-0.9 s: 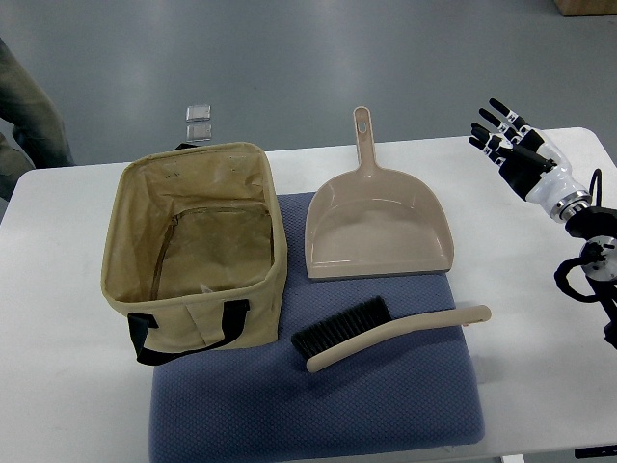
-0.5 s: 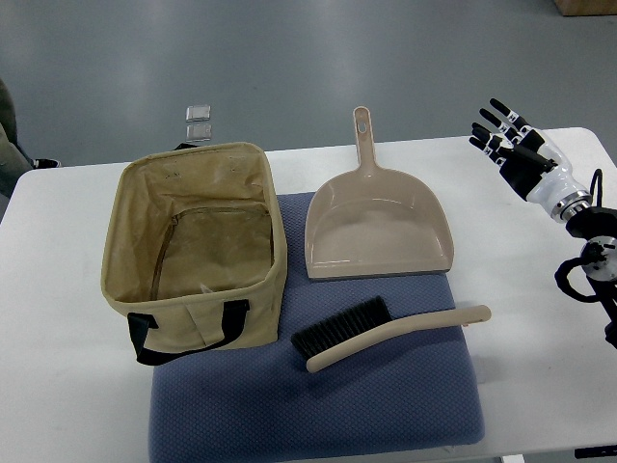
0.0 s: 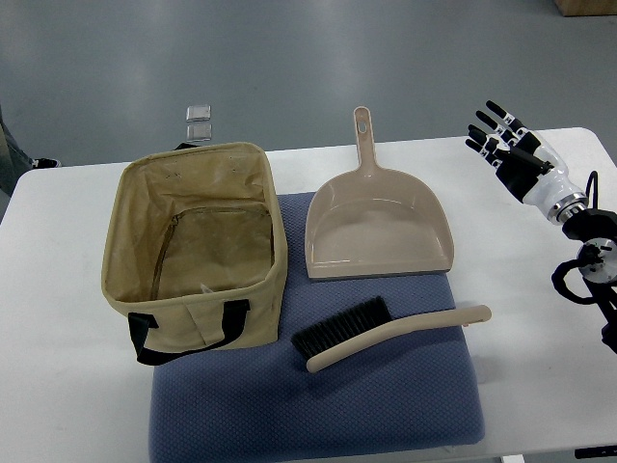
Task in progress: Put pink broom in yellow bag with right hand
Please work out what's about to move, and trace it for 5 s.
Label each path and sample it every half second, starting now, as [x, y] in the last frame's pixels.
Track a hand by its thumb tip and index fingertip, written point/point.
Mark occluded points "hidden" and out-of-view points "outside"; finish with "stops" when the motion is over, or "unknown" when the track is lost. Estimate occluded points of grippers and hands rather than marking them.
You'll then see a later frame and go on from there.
pink broom with black bristles: [378, 331] [378, 331] [378, 331] [378, 331] [378, 331] [378, 331] [378, 331] [378, 331] [374, 319] [368, 298] [333, 224]
white and black robot hand: [494, 152]/[487, 102] [496, 150]/[489, 100] [474, 161]/[473, 116] [453, 171]/[456, 132] [450, 223]/[436, 179] [451, 286]/[413, 235] [449, 327]/[400, 277] [442, 334]/[399, 296] [436, 314]/[403, 287] [430, 275]/[410, 260] [400, 194]/[383, 180]

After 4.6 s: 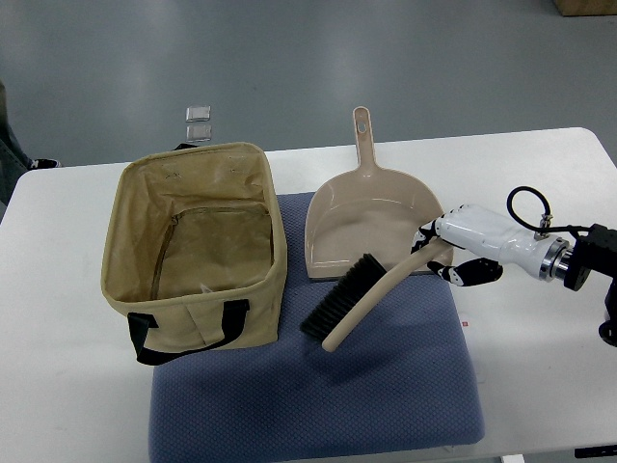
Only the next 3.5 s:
pink broom with black bristles: [366, 292] [319, 196] [269, 114] [186, 191] [238, 218] [223, 222] [208, 227] [198, 230]
white and black robot hand: [429, 264]/[413, 252] [388, 166]/[372, 151] [342, 79]/[326, 63] [253, 141]/[229, 127] [280, 161]/[234, 122] [349, 141]/[310, 111] [419, 122]/[387, 100] [469, 108]/[443, 92]

